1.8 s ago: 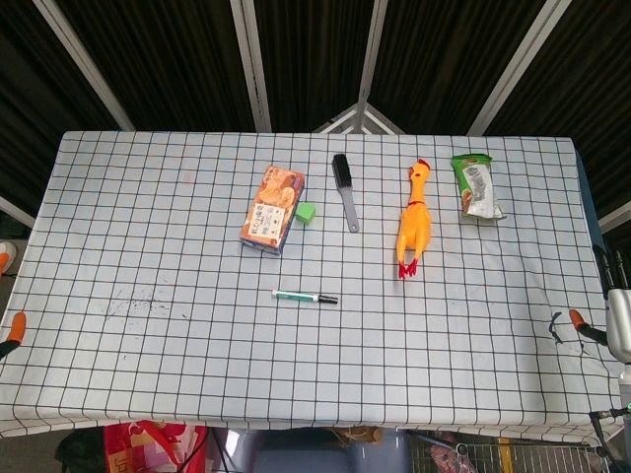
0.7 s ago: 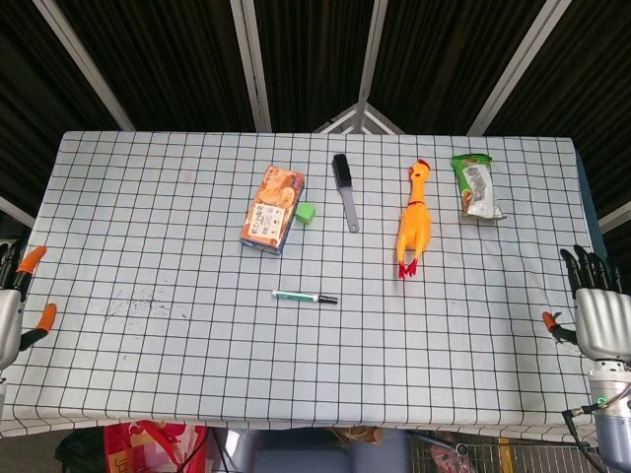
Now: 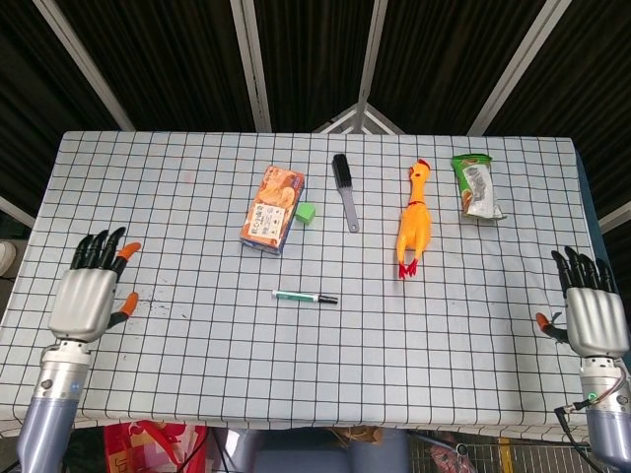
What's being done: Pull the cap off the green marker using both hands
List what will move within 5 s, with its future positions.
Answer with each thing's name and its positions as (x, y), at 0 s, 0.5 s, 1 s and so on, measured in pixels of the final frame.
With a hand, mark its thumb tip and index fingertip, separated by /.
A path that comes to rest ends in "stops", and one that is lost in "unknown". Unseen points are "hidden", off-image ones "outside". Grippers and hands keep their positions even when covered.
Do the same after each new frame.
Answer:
left robot hand: (135, 295)/(139, 244) (196, 299)/(205, 248) (223, 286)/(236, 234) (283, 294)/(296, 257) (292, 299)/(301, 269) (294, 302)/(301, 276) (294, 303)/(301, 278) (295, 303)/(303, 279) (296, 303)/(304, 280) (296, 302)/(304, 283) (296, 302)/(302, 288)
right robot hand: (538, 314)/(553, 251) (534, 315)/(547, 254) (531, 315)/(541, 255) (530, 315)/(539, 255) (540, 321)/(552, 262) (540, 323)/(551, 264) (536, 323)/(547, 266) (535, 325)/(546, 268) (535, 326)/(545, 269) stops

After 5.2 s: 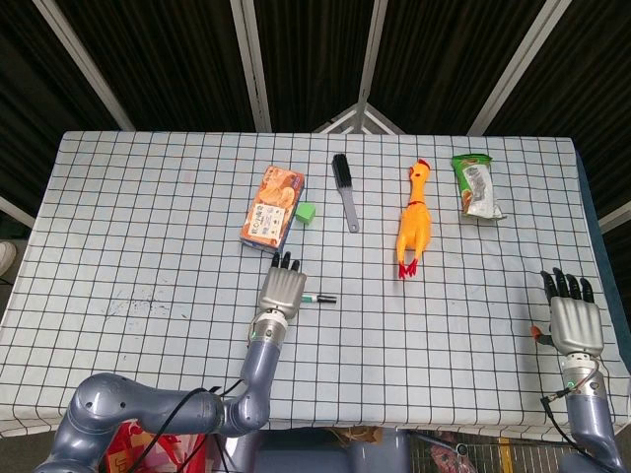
green marker: (298, 298) (298, 299) (295, 296) (289, 291) (294, 277) (317, 268) (332, 267) (339, 269) stops
black marker cap: (326, 300) (327, 303) (325, 301) (319, 295) (327, 280) (351, 274) (366, 272) (373, 273) stops
left robot hand: (296, 302)/(301, 291) (296, 303)/(301, 293) (293, 300)/(298, 291) (287, 295)/(291, 284) (293, 282)/(298, 270) (314, 274)/(319, 262) (330, 273)/(334, 261) (338, 275)/(342, 263) stops
right robot hand: (532, 328)/(541, 272) (532, 328)/(541, 273) (533, 329)/(541, 274) (532, 328)/(541, 273) (507, 317)/(514, 264) (434, 304)/(434, 253) (390, 295)/(388, 257) (374, 294)/(372, 259) (370, 292)/(371, 266) (375, 289)/(377, 268) (378, 288)/(381, 268)

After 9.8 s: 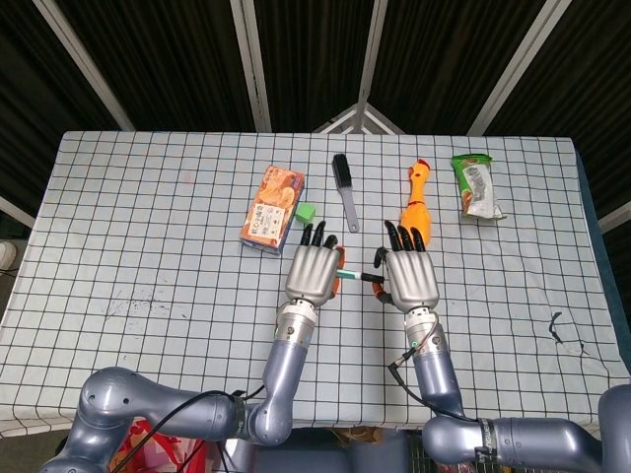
green marker: (338, 273) (338, 272) (337, 272) (337, 272) (337, 273) (334, 272) (312, 272) (289, 276) (286, 284) stops
black marker cap: (373, 278) (372, 277) (372, 277) (371, 278) (372, 278) (381, 278) (397, 284) (404, 293) (413, 294) (426, 294) (434, 295)
left robot hand: (337, 279)/(340, 268) (337, 278)/(340, 267) (336, 278)/(339, 267) (336, 278)/(339, 267) (336, 279)/(339, 268) (331, 277)/(334, 267) (309, 277)/(312, 266) (286, 281)/(290, 266) (274, 284)/(278, 258) (226, 282)/(230, 239) (156, 286)/(158, 231)
right robot hand: (375, 283)/(376, 267) (375, 283)/(376, 270) (375, 283)/(377, 272) (375, 283)/(378, 274) (375, 283)/(379, 274) (383, 284)/(388, 275) (399, 290)/(404, 281) (407, 299)/(411, 290) (411, 304)/(414, 277) (453, 304)/(457, 263) (507, 305)/(514, 261)

